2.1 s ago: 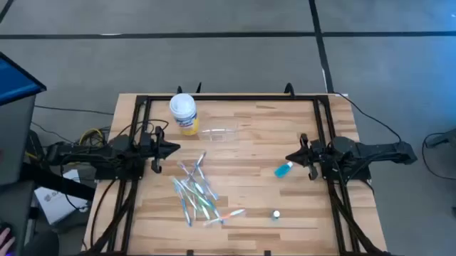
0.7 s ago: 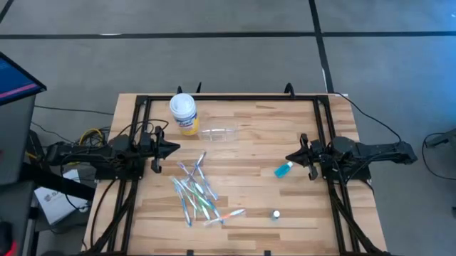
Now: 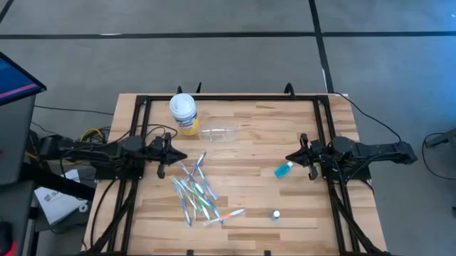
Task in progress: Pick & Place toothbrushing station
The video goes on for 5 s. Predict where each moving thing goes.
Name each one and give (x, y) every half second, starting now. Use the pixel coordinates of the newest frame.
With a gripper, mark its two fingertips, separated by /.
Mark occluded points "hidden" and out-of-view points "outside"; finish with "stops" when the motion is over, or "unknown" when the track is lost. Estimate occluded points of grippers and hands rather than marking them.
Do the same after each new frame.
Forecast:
blue and white toothbrush: (206, 182) (206, 182) (206, 182) (206, 182) (206, 182) (206, 182) (207, 182) (210, 181) (219, 172) (233, 159) (243, 154)
robot's left gripper: (188, 157)/(188, 158) (200, 168)/(200, 168) (205, 175)/(205, 176) (207, 174)/(205, 179) (204, 172)/(201, 179) (203, 171)/(200, 178) (204, 172)/(202, 177) (203, 175)/(203, 175) (211, 169)/(211, 170) (225, 156)/(225, 157) (238, 156)/(238, 157)

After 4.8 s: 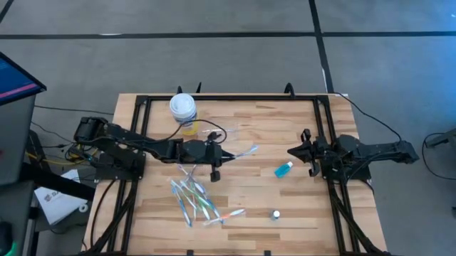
blue and white toothbrush: (241, 154) (245, 153) (248, 151) (248, 151) (248, 151) (249, 151) (249, 151) (249, 147) (249, 136) (246, 129) (241, 124)
robot's left gripper: (234, 156)/(235, 158) (243, 154)/(243, 155) (244, 154)/(244, 155) (244, 154)/(244, 156) (244, 154)/(244, 155) (244, 154)/(244, 156) (244, 154)/(244, 156) (242, 148)/(243, 152) (240, 147)/(241, 151) (238, 151)/(238, 155) (237, 152)/(238, 156)
robot's right gripper: (287, 151)/(287, 151) (280, 151)/(280, 151) (265, 153)/(265, 153) (258, 157)/(257, 148) (251, 155)/(251, 145) (250, 152)/(250, 147) (250, 151)/(250, 149) (250, 149)/(250, 149) (250, 139)/(250, 138) (246, 122)/(246, 122) (235, 116)/(235, 116)

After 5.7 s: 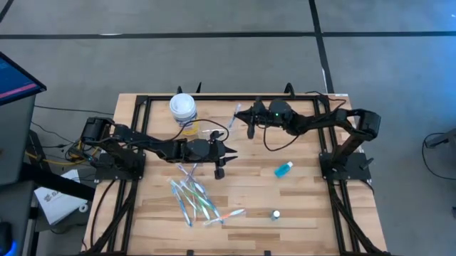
robot's right gripper: (234, 114)/(234, 114) (235, 114)/(235, 114) (235, 116)/(236, 115) (235, 118)/(235, 117) (234, 119)/(236, 116) (235, 118)/(238, 112) (234, 109)/(237, 104) (241, 109)/(243, 104) (257, 130)/(258, 125) (268, 145)/(268, 140) (275, 152)/(276, 148)

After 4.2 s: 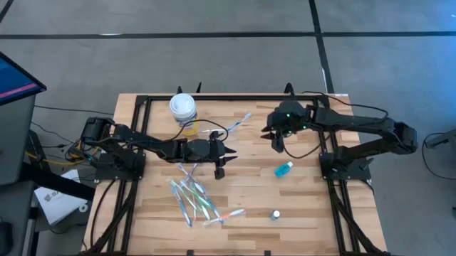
small blue mouthwash bottle: (284, 170) (284, 170) (284, 170) (284, 170) (284, 170) (284, 170) (284, 170) (284, 171) (281, 173) (277, 177) (271, 185)
robot's right gripper: (261, 138)/(262, 133) (271, 148)/(271, 143) (276, 155)/(277, 150) (281, 162)/(282, 157) (282, 161)/(282, 156) (284, 164)/(284, 159) (293, 163)/(293, 158) (293, 166)/(292, 161) (293, 167)/(292, 162) (285, 174)/(284, 169) (281, 181)/(280, 176)

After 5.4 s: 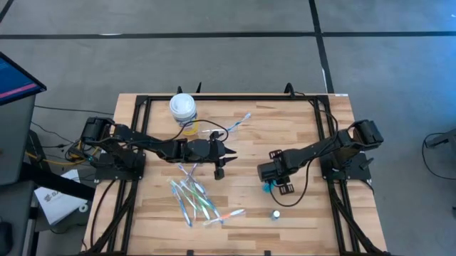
robot's right gripper: (279, 178)/(277, 173) (278, 182)/(277, 177) (273, 183)/(272, 178) (276, 184)/(275, 179) (271, 185)/(273, 180) (266, 188)/(269, 185) (272, 186)/(276, 184) (270, 182)/(276, 181) (267, 185)/(272, 184) stops

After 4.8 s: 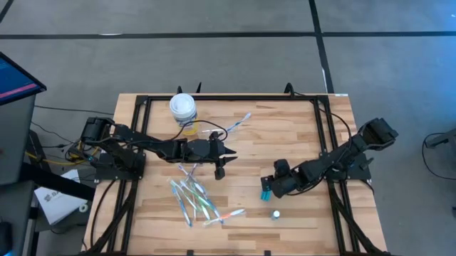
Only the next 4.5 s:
small blue mouthwash bottle: (266, 192) (269, 194) (269, 194) (269, 194) (265, 186) (256, 167) (250, 152) (248, 148) (246, 146) (244, 145)
robot's left gripper: (236, 153)/(237, 157) (236, 153)/(237, 157) (236, 153)/(237, 157) (236, 153)/(237, 157) (236, 153)/(237, 157) (238, 154)/(238, 158) (242, 152)/(243, 156) (242, 147)/(243, 151) (242, 142)/(244, 149) (245, 140)/(247, 146)
robot's right gripper: (267, 182)/(272, 181) (263, 184)/(268, 183) (262, 185)/(267, 183) (263, 185)/(266, 184) (259, 179)/(262, 178) (251, 158)/(253, 156) (245, 148)/(247, 145) (244, 142)/(246, 139) stops

